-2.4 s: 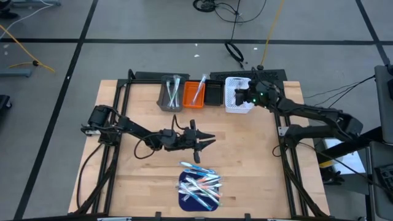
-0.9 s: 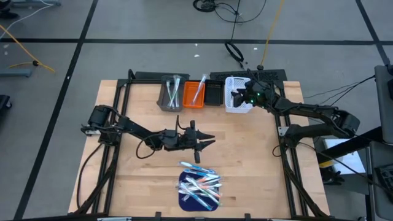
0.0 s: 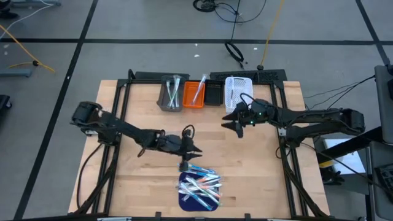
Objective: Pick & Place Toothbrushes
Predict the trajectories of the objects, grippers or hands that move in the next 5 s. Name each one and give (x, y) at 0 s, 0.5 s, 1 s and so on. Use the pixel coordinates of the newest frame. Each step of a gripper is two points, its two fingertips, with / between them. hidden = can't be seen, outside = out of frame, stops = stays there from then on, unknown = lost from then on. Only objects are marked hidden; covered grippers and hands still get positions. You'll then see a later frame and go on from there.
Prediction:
wrapped blue toothbrush: (197, 167) (197, 167) (197, 167) (197, 167) (198, 168) (199, 163) (203, 148) (208, 135) (211, 128) (213, 124) (213, 123)
robot's left gripper: (202, 152)/(202, 156) (194, 158)/(194, 162) (190, 159)/(189, 166) (187, 160)/(187, 167) (187, 160)/(187, 165) (188, 162)/(188, 164) (194, 151)/(194, 152) (198, 140)/(198, 141) (206, 132)/(206, 132) (208, 129)/(208, 130) (208, 129)/(209, 130)
robot's right gripper: (221, 124)/(222, 119) (221, 133)/(221, 127) (221, 134)/(221, 127) (221, 134)/(221, 127) (221, 134)/(221, 127) (221, 134)/(221, 128) (221, 134)/(221, 128) (220, 133)/(220, 126) (219, 130)/(218, 122) (219, 121)/(219, 113) (221, 116)/(221, 111)

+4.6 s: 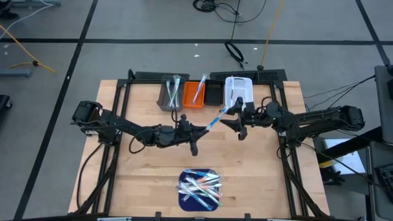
wrapped blue toothbrush: (213, 123) (212, 123) (211, 126) (216, 128) (213, 123) (208, 120) (204, 117) (201, 110) (199, 102) (198, 96) (197, 91)
robot's left gripper: (208, 129)/(208, 130) (208, 129)/(209, 130) (207, 127)/(209, 132) (206, 126)/(208, 133) (206, 125)/(209, 131) (206, 121)/(209, 126) (207, 124)/(208, 125) (208, 124)/(208, 125) (205, 116)/(206, 117) (197, 97)/(197, 97) (192, 91)/(192, 91)
robot's right gripper: (220, 119)/(220, 111) (221, 114)/(221, 113) (220, 115)/(220, 115) (218, 120)/(218, 120) (215, 116)/(215, 116) (206, 115)/(206, 115) (205, 115)/(205, 115) (205, 118)/(206, 115) (209, 125)/(210, 119) (210, 140)/(210, 134) (208, 142)/(208, 135)

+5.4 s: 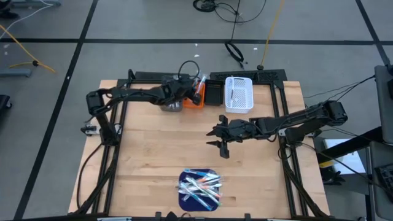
wrapped blue toothbrush: (201, 174) (201, 174) (201, 174) (201, 174) (201, 174) (201, 174) (201, 174) (201, 173) (202, 171) (202, 164) (198, 152)
robot's left gripper: (195, 88)/(195, 89) (194, 92)/(195, 93) (192, 91)/(197, 94) (198, 109)/(201, 114) (195, 145)/(196, 151) (191, 160)/(190, 167) (187, 167)/(186, 174) (187, 170)/(187, 175) (188, 171)/(188, 173) (189, 167)/(190, 168) (189, 154)/(189, 156)

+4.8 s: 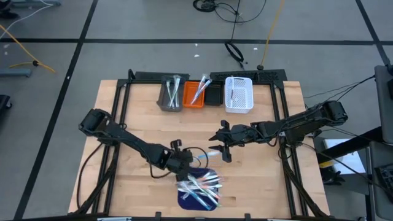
wrapped blue toothbrush: (201, 157) (192, 145) (195, 140) (198, 134) (201, 128) (201, 128) (201, 127) (201, 127) (202, 126) (206, 125) (215, 114)
robot's left gripper: (189, 159)/(189, 160) (182, 149)/(183, 150) (179, 141)/(180, 142) (188, 141)/(189, 142) (190, 135)/(191, 137) (192, 137)/(192, 139) (194, 136)/(195, 137) (195, 134)/(195, 136) (194, 133)/(195, 137) (193, 129)/(194, 132) (193, 129)/(194, 132)
robot's right gripper: (209, 147)/(209, 140) (208, 146)/(207, 139) (206, 144)/(206, 137) (204, 142)/(203, 135) (203, 142)/(203, 135) (203, 141)/(202, 134) (201, 133)/(201, 125) (201, 129)/(201, 122) (201, 126)/(201, 125) (208, 123)/(208, 121) (214, 113)/(214, 112)

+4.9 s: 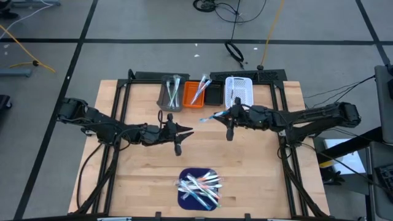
wrapped blue toothbrush: (214, 116) (219, 106) (209, 103) (201, 95) (197, 93) (196, 94) (196, 95) (196, 95) (197, 95) stops
robot's left gripper: (193, 129)/(194, 132) (192, 126)/(193, 129) (191, 117)/(193, 120) (190, 109)/(193, 114) (192, 116)/(194, 122) stops
robot's right gripper: (214, 115)/(214, 114) (217, 105)/(218, 104) (208, 104)/(208, 103) (202, 96)/(202, 95) (199, 87)/(200, 86) (199, 87)/(199, 87) (198, 89)/(198, 88) (196, 89)/(198, 88) (197, 84)/(201, 81) (197, 78)/(201, 75) (190, 101)/(192, 97)

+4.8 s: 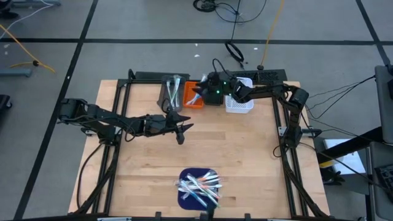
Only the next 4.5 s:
wrapped pink toothbrush: (202, 183) (202, 183) (202, 183) (202, 183) (202, 183) (202, 181) (200, 176) (199, 170) (198, 157) (198, 146)
wrapped green toothbrush: (203, 190) (203, 190) (203, 190) (203, 190) (203, 190) (204, 191) (205, 192) (205, 194) (203, 198) (202, 201)
robot's left gripper: (191, 118)/(194, 124) (191, 122)/(193, 128) (192, 130)/(193, 137) (192, 133)/(193, 140) (192, 136)/(193, 143) (192, 136)/(193, 143) (192, 136)/(193, 143) (192, 136)/(193, 143) (193, 135)/(194, 141) (193, 144)/(193, 150)
robot's right gripper: (192, 89)/(195, 85) (193, 122)/(194, 115) (203, 155)/(202, 147) (211, 176)/(210, 167) (214, 178)/(213, 169) (214, 179)/(213, 170) (214, 176)/(214, 176) (215, 167)/(215, 167) (216, 152)/(216, 152) (215, 147)/(215, 147)

